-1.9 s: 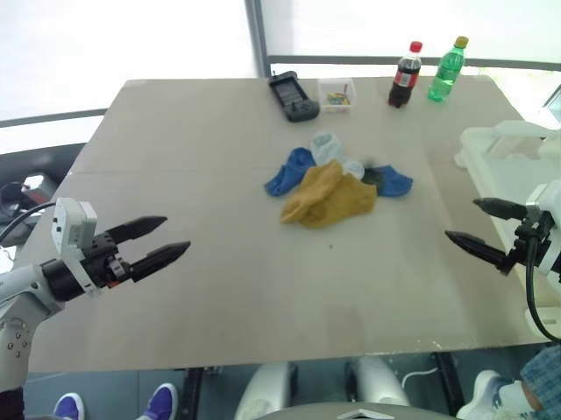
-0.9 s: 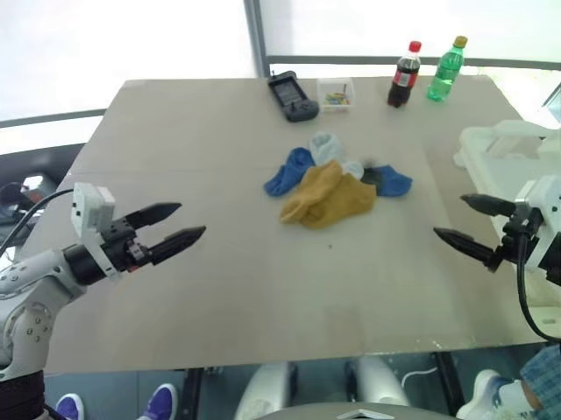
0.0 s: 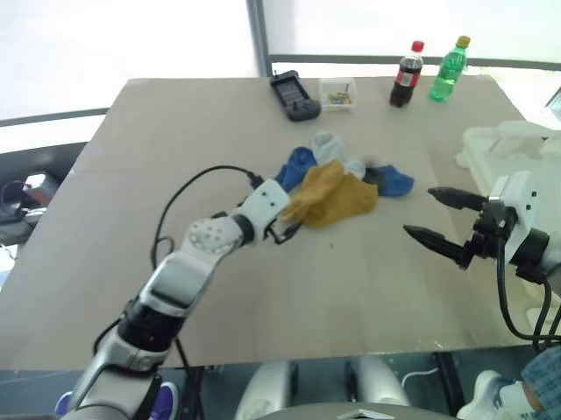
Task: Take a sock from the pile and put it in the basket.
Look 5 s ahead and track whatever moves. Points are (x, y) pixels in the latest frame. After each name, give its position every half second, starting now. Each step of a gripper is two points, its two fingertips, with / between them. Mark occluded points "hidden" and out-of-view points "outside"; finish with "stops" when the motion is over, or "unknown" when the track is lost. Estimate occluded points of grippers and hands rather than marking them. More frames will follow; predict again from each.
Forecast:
mustard yellow sock: (313, 190) (314, 191) (313, 206) (305, 249) (301, 274) (301, 274) (301, 274) (301, 274) (303, 270) (327, 268) (346, 267)
left gripper: (277, 203)/(302, 224) (284, 199)/(302, 210) (280, 220)/(288, 227) (270, 259)/(271, 265) (268, 271)/(268, 291) (252, 268)/(258, 292) (243, 266)/(258, 288) (238, 264)/(261, 287) (255, 272)/(266, 281) (287, 275)/(292, 278) (308, 275)/(314, 281)
right gripper: (427, 190)/(403, 226) (425, 194)/(400, 229) (424, 195)/(399, 230) (421, 199)/(398, 234) (406, 214)/(386, 250) (382, 231)/(365, 267) (361, 239)/(346, 277) (343, 248)/(328, 287) (346, 261)/(338, 278) (369, 265)/(365, 273) (386, 259)/(380, 269)

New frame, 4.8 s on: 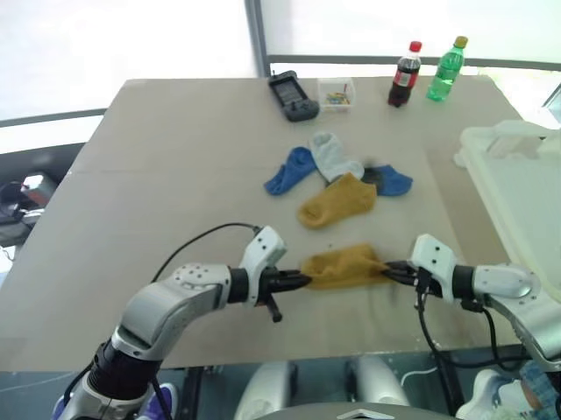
mustard yellow sock: (345, 267) (349, 267) (353, 268) (355, 268) (340, 268) (331, 269) (330, 268) (345, 266) (361, 266) stops
left gripper: (308, 276)/(312, 280) (308, 272)/(317, 283) (309, 268)/(322, 287) (303, 261)/(318, 284) (266, 238)/(288, 266) (250, 230)/(275, 258) (259, 241)/(281, 271) (254, 250)/(269, 289) (254, 253)/(267, 294) (253, 249)/(269, 288) (249, 240)/(270, 277)
right gripper: (384, 263)/(380, 272) (388, 252)/(380, 265) (392, 240)/(380, 258) (395, 233)/(378, 253) (396, 208)/(372, 230) (390, 209)/(367, 234) (377, 249)/(364, 272) (390, 265)/(382, 273) (405, 256)/(398, 274) (395, 227)/(388, 251) (372, 188)/(366, 212)

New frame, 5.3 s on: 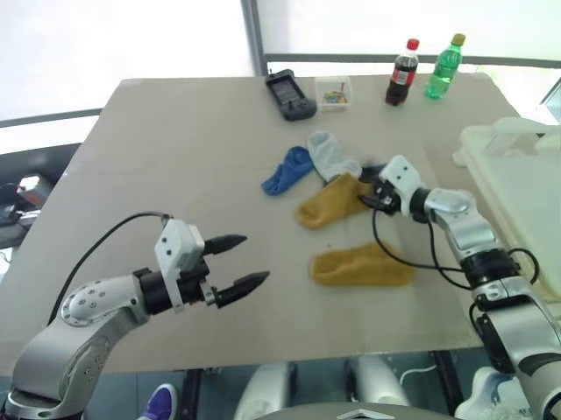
mustard yellow sock: (337, 200) (339, 200) (341, 200) (353, 207) (368, 215) (366, 216) (365, 217) (363, 223) (364, 230) (366, 242) (363, 258)
left gripper: (248, 237)/(271, 272) (247, 238)/(270, 273) (246, 239)/(269, 273) (248, 240)/(271, 274) (254, 241)/(275, 276) (280, 227)/(305, 250) (305, 213)/(335, 224) (312, 227)/(329, 233) (314, 237)/(324, 242) (315, 251)/(319, 254) (313, 269)/(317, 272)
right gripper: (360, 175)/(358, 196) (366, 183)/(362, 196) (371, 190)/(366, 195) (384, 203)/(379, 207) (400, 214)/(394, 218) (399, 216)/(393, 219) (398, 217)/(392, 220) (400, 224)/(394, 228) (404, 233)/(399, 237) (408, 247)/(403, 250) (402, 259)/(396, 262)

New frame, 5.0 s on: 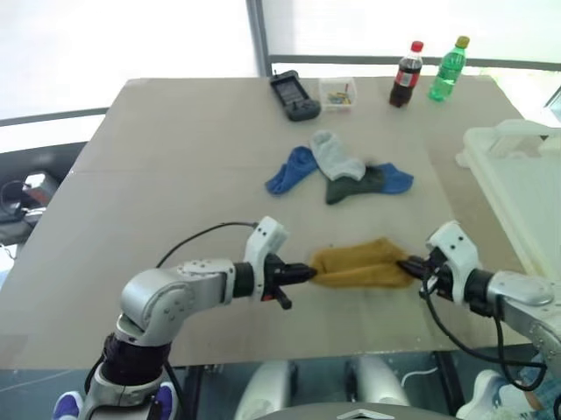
mustard yellow sock: (365, 266) (365, 266) (367, 266) (367, 266) (367, 265) (367, 265) (368, 264) (371, 263) (375, 261) (377, 257) (389, 251)
mustard yellow sock: (363, 258) (363, 262) (367, 263) (367, 263) (367, 263) (367, 263) (367, 262) (370, 260) (374, 258) (376, 254) (389, 249)
left gripper: (313, 269)/(317, 272) (291, 245)/(305, 257) (318, 243)/(330, 261) (312, 244)/(322, 263) (313, 252)/(325, 270) (306, 255)/(316, 270) (306, 261)/(316, 276) (323, 260)/(330, 271) (339, 260)/(343, 265) (345, 242)/(347, 246) (369, 232)/(370, 235)
right gripper: (402, 259)/(396, 262) (423, 245)/(404, 263) (403, 242)/(386, 264) (409, 257)/(391, 276) (404, 252)/(386, 270) (403, 252)/(385, 270) (405, 245)/(401, 249) (399, 250)/(395, 255) (394, 255)/(390, 260) (393, 254)/(389, 258) (406, 251)/(402, 255)

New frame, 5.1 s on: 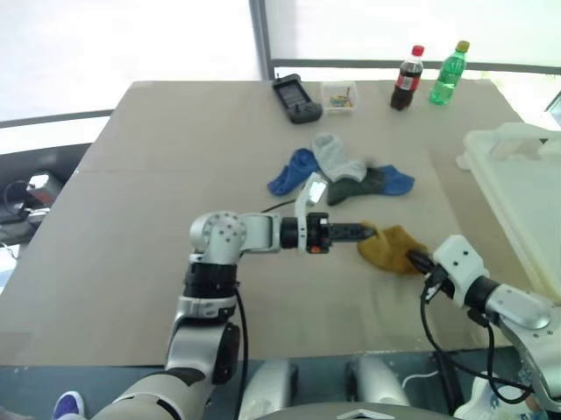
mustard yellow sock: (392, 250) (402, 252) (409, 254) (409, 253) (403, 251) (394, 252) (394, 252) (391, 255) (386, 259) (381, 264) (380, 265)
mustard yellow sock: (392, 248) (403, 249) (410, 250) (409, 250) (404, 249) (400, 250) (400, 250) (397, 253) (392, 257) (387, 261) (385, 262)
left gripper: (374, 230)/(376, 233) (404, 230)/(407, 233) (420, 231)/(425, 235) (408, 233)/(416, 240) (350, 221)/(368, 241) (338, 235)/(354, 250) (351, 248)/(361, 252) (374, 245)/(378, 248) (393, 236)/(396, 238) (412, 226)/(415, 229) (362, 232)/(367, 243)
right gripper: (409, 251)/(406, 255) (423, 256)/(419, 259) (435, 253)/(431, 257) (424, 237)/(421, 241) (417, 230)/(413, 234) (424, 228)/(420, 232) (417, 235)/(414, 239) (423, 239)/(419, 243) (430, 239)/(426, 243) (438, 240)/(433, 243) (414, 249)/(410, 266)

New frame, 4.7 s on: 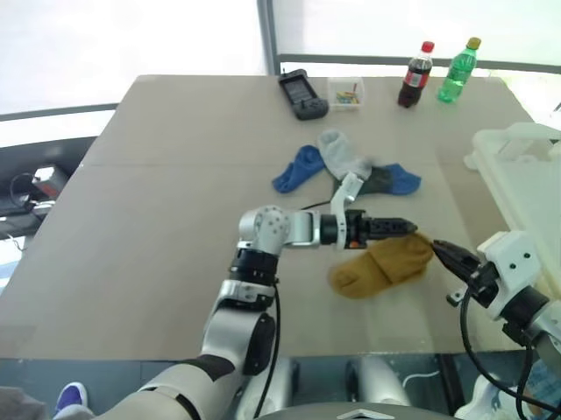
mustard yellow sock: (380, 265) (379, 265) (380, 265) (385, 268) (384, 269) (380, 272) (382, 267) (385, 263) (388, 262) (398, 260) (405, 260)
mustard yellow sock: (386, 262) (384, 262) (385, 262) (388, 264) (387, 265) (383, 267) (385, 264) (388, 260) (392, 259) (400, 258) (405, 257)
left gripper: (415, 226)/(418, 228) (326, 237)/(333, 252) (321, 268)/(329, 288) (346, 280)/(350, 287) (342, 275)/(345, 277) (338, 267)/(341, 269) (339, 264)/(347, 271) (339, 262)/(352, 274) (345, 258)/(355, 267) (369, 248)/(372, 251) (393, 238)/(395, 241)
right gripper: (435, 240)/(430, 245) (400, 256)/(396, 280) (407, 237)/(391, 265) (419, 234)/(400, 261) (417, 236)/(398, 262) (404, 251)/(396, 260) (409, 253)/(403, 260) (413, 247)/(400, 257) (416, 238)/(395, 252) (429, 242)/(410, 260) (430, 252)/(410, 270)

